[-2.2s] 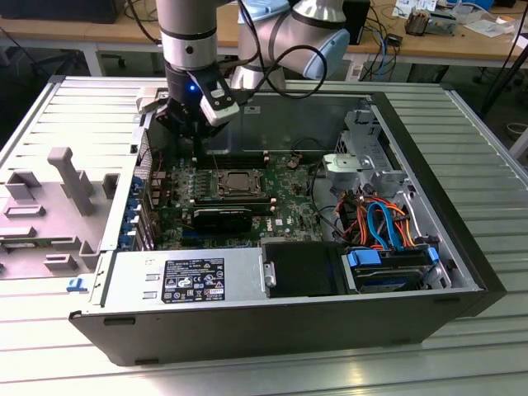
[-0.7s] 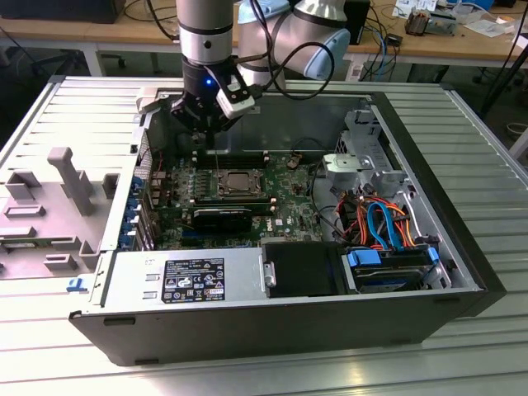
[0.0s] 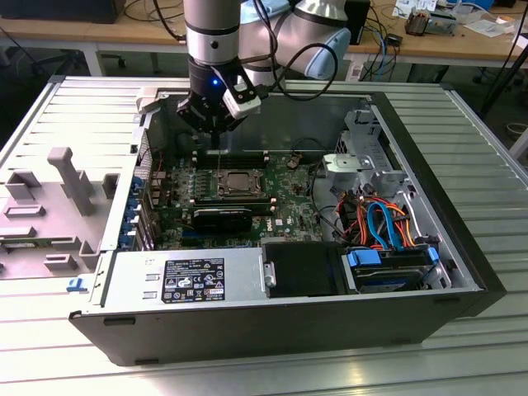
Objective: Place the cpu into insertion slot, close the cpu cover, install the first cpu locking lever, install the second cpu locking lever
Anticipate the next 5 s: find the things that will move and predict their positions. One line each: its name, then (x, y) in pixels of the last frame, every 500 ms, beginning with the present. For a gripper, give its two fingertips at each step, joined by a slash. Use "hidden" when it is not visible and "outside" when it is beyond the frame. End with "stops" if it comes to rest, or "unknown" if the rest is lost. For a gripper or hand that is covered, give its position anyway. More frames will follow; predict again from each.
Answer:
first metal CPU locking lever: (219, 160) (228, 161) (233, 162) stops

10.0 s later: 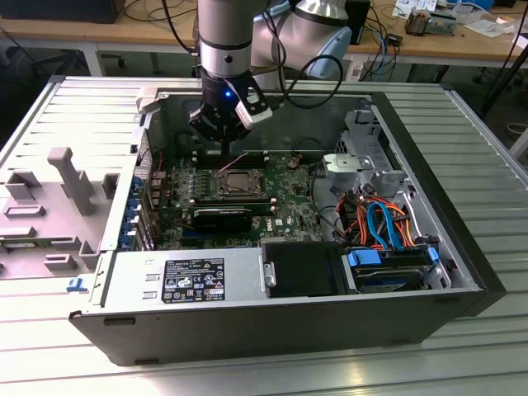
gripper: (226, 155)/(225, 155) (226, 155)/(226, 155) (229, 155)/(229, 155) (230, 157)/(230, 157) (230, 160)/(230, 160) (230, 160)/(230, 160) (231, 161)/(230, 161) (231, 161)/(231, 161) stops

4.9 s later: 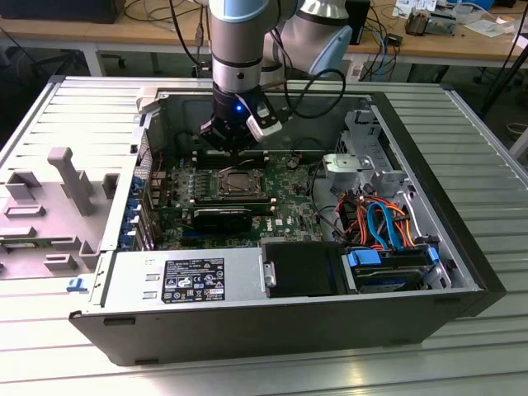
gripper: (234, 164)/(234, 164) (235, 165)/(235, 165) (237, 167)/(237, 167) (239, 168)/(239, 168) (240, 169)/(240, 169) (241, 169)/(241, 169) (244, 169)/(244, 169) (245, 168)/(245, 168) (245, 166)/(245, 166) (246, 172)/(246, 172) (246, 175)/(246, 175)

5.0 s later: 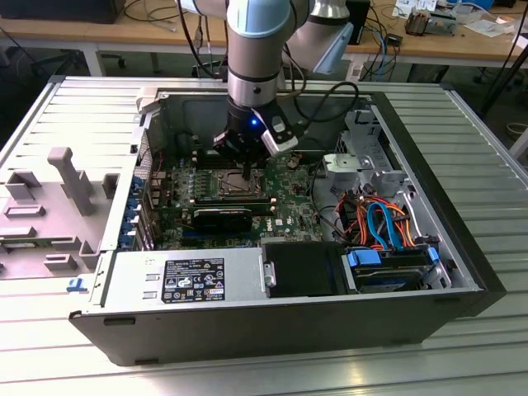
gripper: (246, 175)/(246, 175) (246, 175)/(246, 175) (247, 171)/(246, 171) (247, 166)/(246, 166) (247, 163)/(247, 163) (247, 163)/(247, 163) (247, 163)/(247, 163) (247, 168)/(247, 168) stops

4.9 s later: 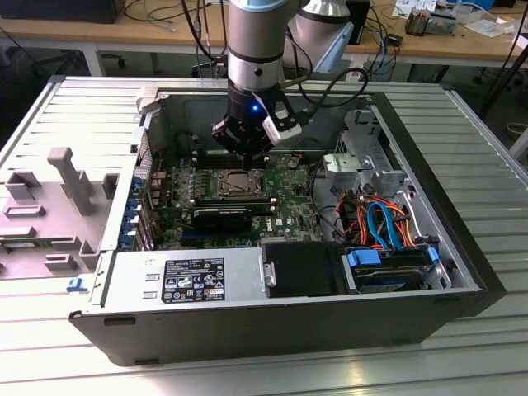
gripper: (247, 168)/(247, 168) (247, 170)/(247, 170) (251, 176)/(251, 176) (253, 181)/(253, 181) (253, 186)/(253, 186) (254, 188)/(253, 188) (254, 191)/(254, 191) (254, 190)/(254, 190) (252, 193)/(252, 193) (248, 192)/(248, 192) (243, 194)/(243, 194)

